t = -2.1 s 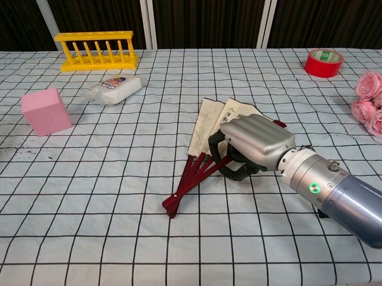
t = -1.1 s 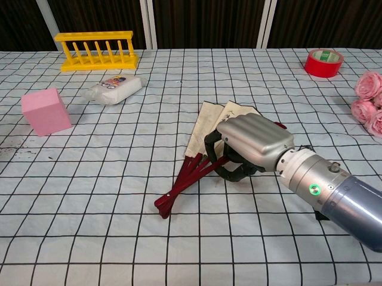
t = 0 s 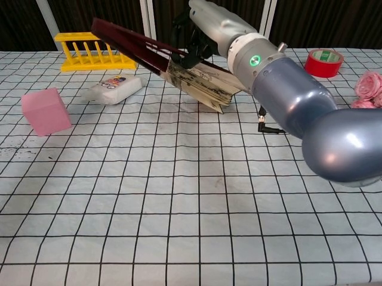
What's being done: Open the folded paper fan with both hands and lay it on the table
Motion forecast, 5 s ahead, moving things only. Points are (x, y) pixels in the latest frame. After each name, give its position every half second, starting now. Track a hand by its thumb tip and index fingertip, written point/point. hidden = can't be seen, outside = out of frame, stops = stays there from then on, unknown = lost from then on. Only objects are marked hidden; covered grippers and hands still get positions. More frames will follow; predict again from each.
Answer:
paper folding fan with dark red ribs: (182, 71) (185, 55) (180, 33) (181, 27) (178, 25) (172, 22) (157, 23) (153, 25) (152, 28) (152, 30) (146, 26)
left robot hand: outside outside outside (66, 44)/(69, 0) (89, 47)/(92, 7) (104, 47)/(107, 11) (118, 46)/(121, 15) (129, 55)/(133, 26) (135, 62)/(139, 37) (139, 64)/(142, 46) (129, 56)/(131, 41)
right robot hand: (172, 56)/(175, 50) (174, 23)/(176, 15) outside outside outside outside outside outside outside outside outside

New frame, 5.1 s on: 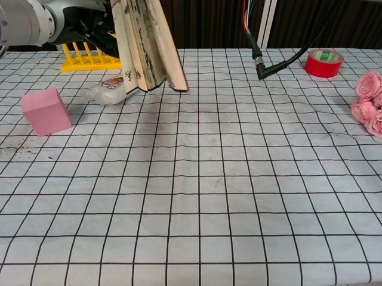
paper folding fan with dark red ribs: (145, 25) (134, 19) (151, 25) (174, 24) (194, 16) (215, 14) (228, 19) (231, 43) (227, 59) (215, 72) (201, 91)
left robot hand: (127, 54)/(128, 39) (108, 31)/(110, 17) (103, 23)/(104, 8) (100, 15)/(101, 4) (97, 4)/(99, 0) (96, 2)/(99, 0) (107, 10)/(110, 1) (118, 33)/(117, 20) (120, 48)/(123, 35) (115, 59)/(122, 44) (101, 84)/(110, 64)
right robot hand: outside outside (231, 6)/(233, 0) (251, 7)/(252, 0) outside (286, 1)/(289, 0) (301, 11)/(303, 4) (316, 36)/(318, 26) (320, 67)/(319, 52) (321, 99)/(316, 61) (324, 120)/(316, 51)

